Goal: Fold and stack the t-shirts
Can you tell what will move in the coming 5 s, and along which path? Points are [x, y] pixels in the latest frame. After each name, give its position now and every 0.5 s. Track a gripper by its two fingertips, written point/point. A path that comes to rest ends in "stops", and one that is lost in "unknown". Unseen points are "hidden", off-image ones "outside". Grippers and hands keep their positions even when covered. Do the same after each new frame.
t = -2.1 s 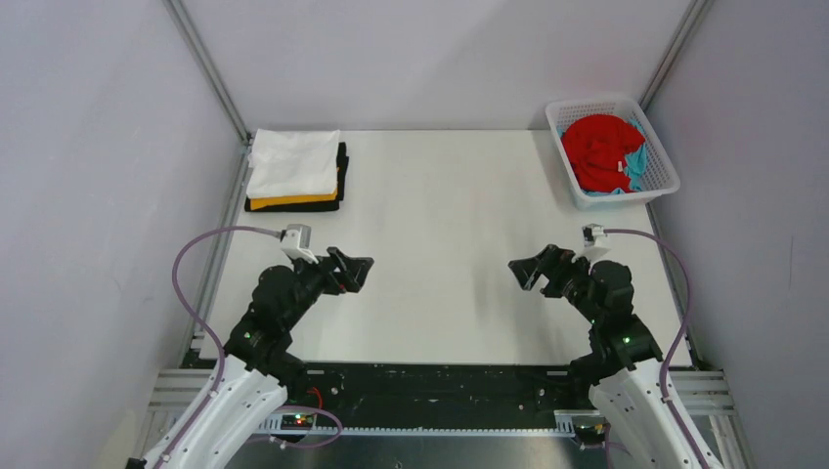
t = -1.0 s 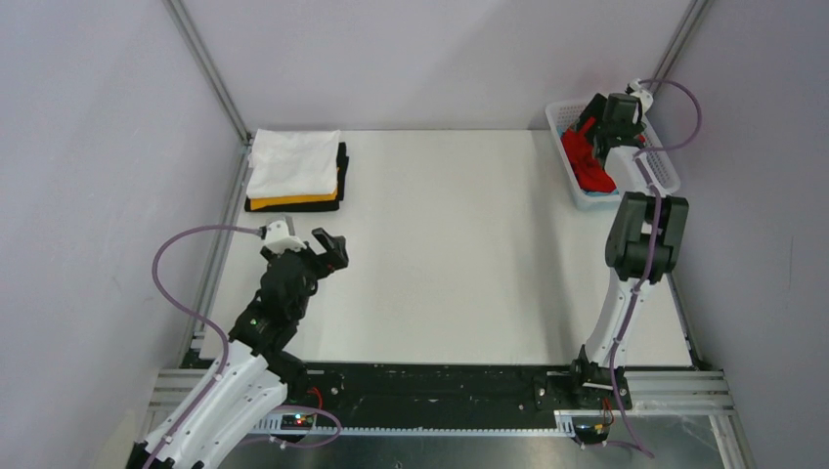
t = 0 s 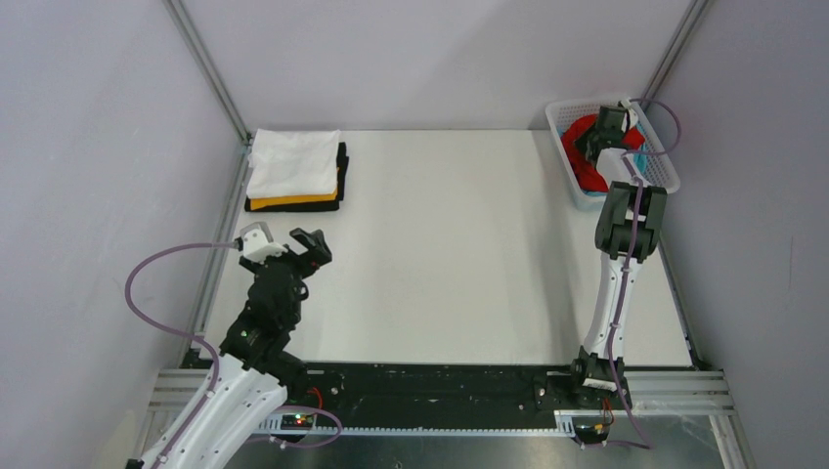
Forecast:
red t-shirt: [601, 152] [600, 150] [603, 134] [528, 172] [431, 227] [415, 261] stops
robot's left gripper: [285, 247]/[318, 230] [282, 248]/[316, 231] [284, 250]/[316, 233] [288, 252]/[320, 235] [294, 254]/[325, 237] [301, 263]/[332, 246] [308, 296]/[339, 276] [315, 329]/[342, 306] [331, 331]/[353, 319] [350, 330]/[350, 330] [346, 309]/[346, 309]
robot's right gripper: [578, 143]/[579, 144] [584, 131]/[584, 131] [615, 59]/[615, 59] [519, 20]/[519, 20] [468, 56]/[468, 56] [418, 182]/[418, 182] [424, 224]/[455, 217] [487, 224]/[522, 227] [496, 226]/[530, 233] [498, 229]/[532, 236] [493, 256]/[525, 262]

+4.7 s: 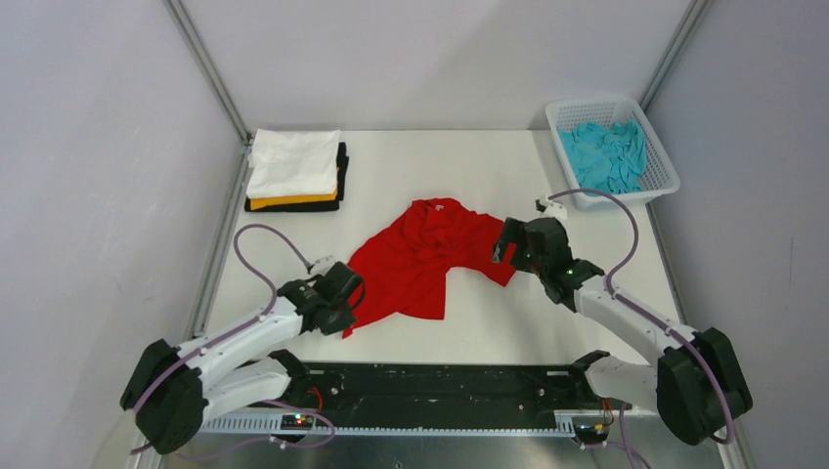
red t-shirt: [417, 263] [422, 259] [426, 255] [429, 255] [444, 272] [459, 288] [462, 292] [445, 275] [436, 262] [435, 256] [436, 253]
robot's left gripper: [346, 324]/[346, 324] [345, 298]/[345, 298] [341, 283]/[341, 283] [313, 242]/[313, 242] [250, 204]/[250, 204] [211, 220]/[211, 220] [251, 170]/[251, 170] [315, 206]/[315, 206] [326, 194]/[326, 194] [342, 174]/[342, 174] [343, 153]/[372, 141]
robot's right gripper: [495, 247]/[528, 255] [497, 249]/[526, 256] [500, 242]/[517, 246] [534, 196]/[534, 196] [604, 141]/[604, 141] [737, 173]/[737, 173] [703, 132]/[703, 132] [568, 167]/[568, 167] [554, 153]/[554, 153] [542, 156]/[542, 156] [534, 136]/[547, 140]

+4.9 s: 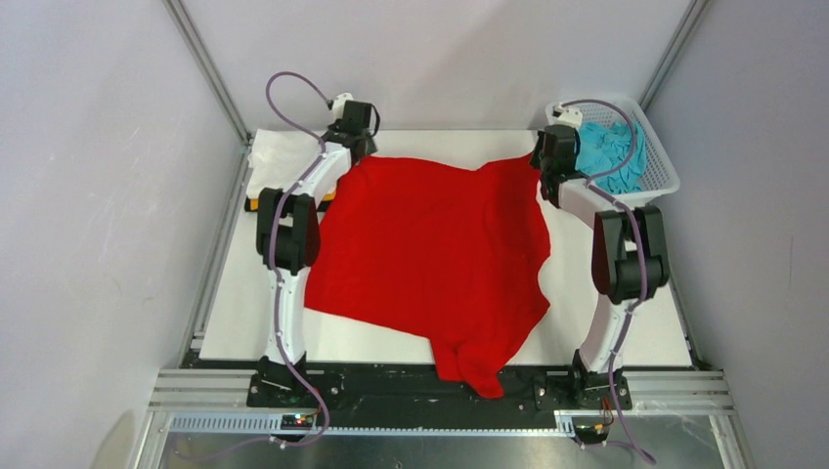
red t-shirt: [435, 253] [437, 254] [439, 255] [440, 256] [441, 255] [442, 254] [443, 250] [445, 243] [447, 236] stops
robot's left gripper: [349, 153]/[365, 147] [341, 148]/[371, 135] [364, 202]/[397, 194] [356, 248]/[388, 240] [353, 249]/[385, 241] [350, 248]/[383, 241] [338, 247]/[372, 238] [329, 257]/[362, 246] [333, 247]/[364, 235] [331, 247]/[362, 234] [302, 293]/[329, 269]
robot's right gripper: [541, 150]/[541, 150] [518, 135]/[552, 141] [497, 165]/[527, 177] [491, 168]/[515, 185] [492, 147]/[513, 167] [486, 112]/[506, 130] [494, 196]/[526, 210] [509, 238]/[539, 253] [511, 201]/[540, 215] [507, 193]/[538, 201] [496, 230]/[532, 234]

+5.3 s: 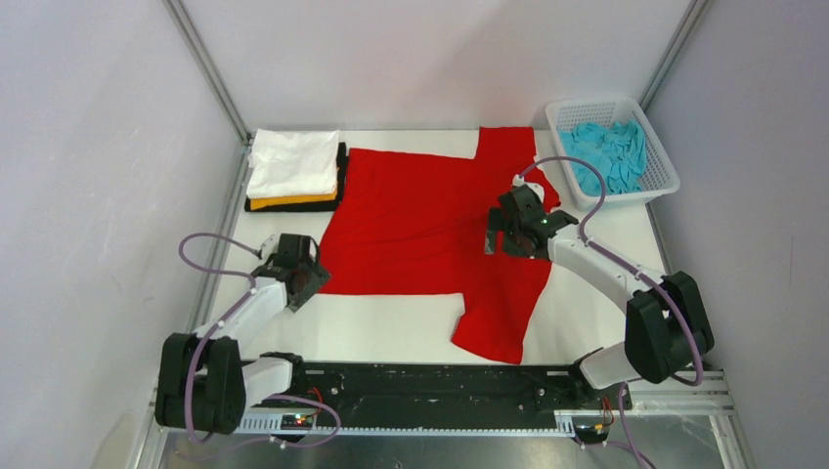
red t-shirt: [448, 232] [448, 232] [448, 232] [448, 232] [449, 233] [451, 246] [452, 249] [452, 239] [452, 230] [452, 222] [452, 220]
robot's left gripper: [303, 299]/[323, 281] [318, 282]/[319, 281] [320, 282]/[320, 282] [320, 282]/[320, 282] [320, 283]/[320, 283] [316, 301]/[316, 301] [316, 308]/[316, 308] [323, 292]/[323, 292] [322, 256]/[322, 256] [322, 249]/[322, 249] [323, 244]/[323, 244]
robot's right gripper: [494, 248]/[530, 251] [496, 244]/[532, 248] [487, 299]/[524, 294] [492, 353]/[515, 348] [502, 355]/[506, 355] [519, 376]/[519, 376] [520, 396]/[520, 396] [516, 326]/[516, 326] [520, 274]/[520, 274] [524, 241]/[524, 241] [525, 211]/[525, 211]

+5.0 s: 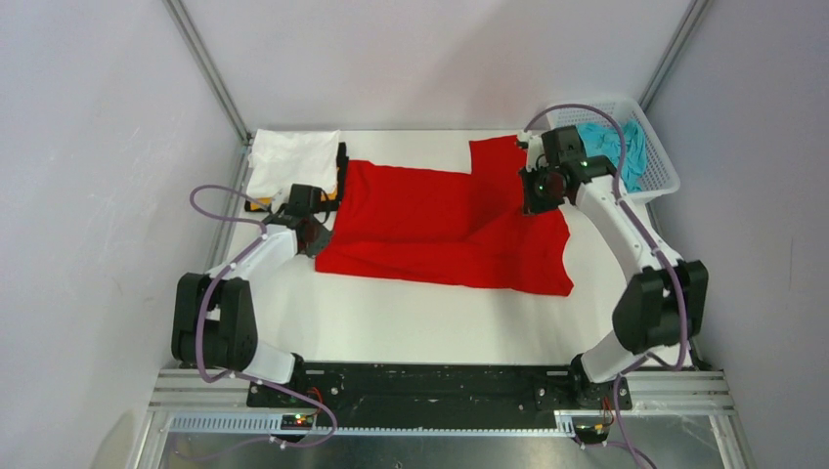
robot's left gripper: [323, 245]/[323, 245] [324, 244]/[324, 244] [320, 241]/[321, 239] [304, 229]/[330, 204] [342, 252]/[373, 236] [342, 257]/[373, 242] stops
robot's right gripper: [526, 212]/[526, 212] [516, 203]/[516, 203] [520, 195]/[520, 195] [505, 197]/[539, 198] [481, 211]/[509, 220] [472, 220]/[501, 229] [474, 221]/[504, 232] [468, 209]/[497, 222] [460, 199]/[490, 201] [495, 237]/[518, 224] [495, 237]/[508, 229]

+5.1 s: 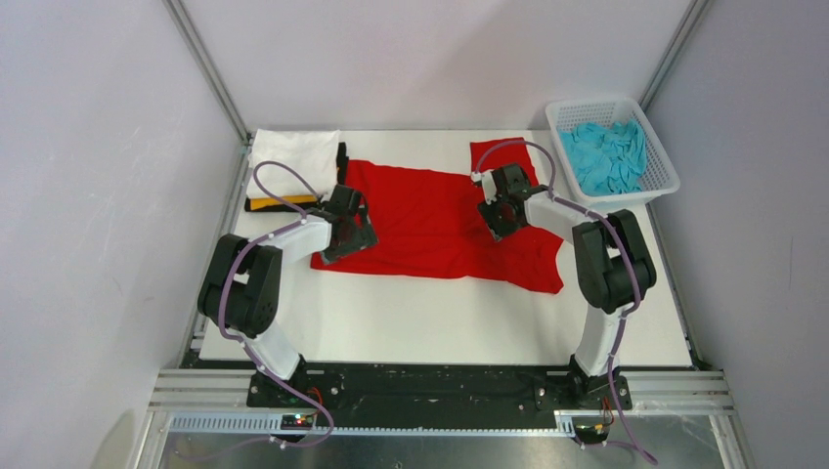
red t-shirt: [448, 219] [448, 219] [448, 219] [448, 219] [448, 220] [448, 224] [454, 242] [463, 270] [458, 283] [451, 288] [451, 288]
robot's left gripper: [338, 258]/[370, 245] [338, 258]/[370, 245] [338, 258]/[370, 245] [338, 258]/[370, 245] [338, 258]/[370, 245] [338, 259]/[369, 246] [337, 286]/[368, 270] [353, 320]/[382, 300] [342, 344]/[373, 322] [332, 277]/[368, 259] [313, 235]/[343, 218]
robot's right gripper: [495, 236]/[506, 229] [500, 229]/[500, 229] [503, 214]/[503, 214] [490, 188]/[493, 186] [479, 184]/[511, 173] [471, 248]/[500, 256] [490, 276]/[519, 288] [509, 303]/[538, 319] [510, 312]/[540, 327] [514, 234]/[548, 245] [504, 186]/[539, 193]

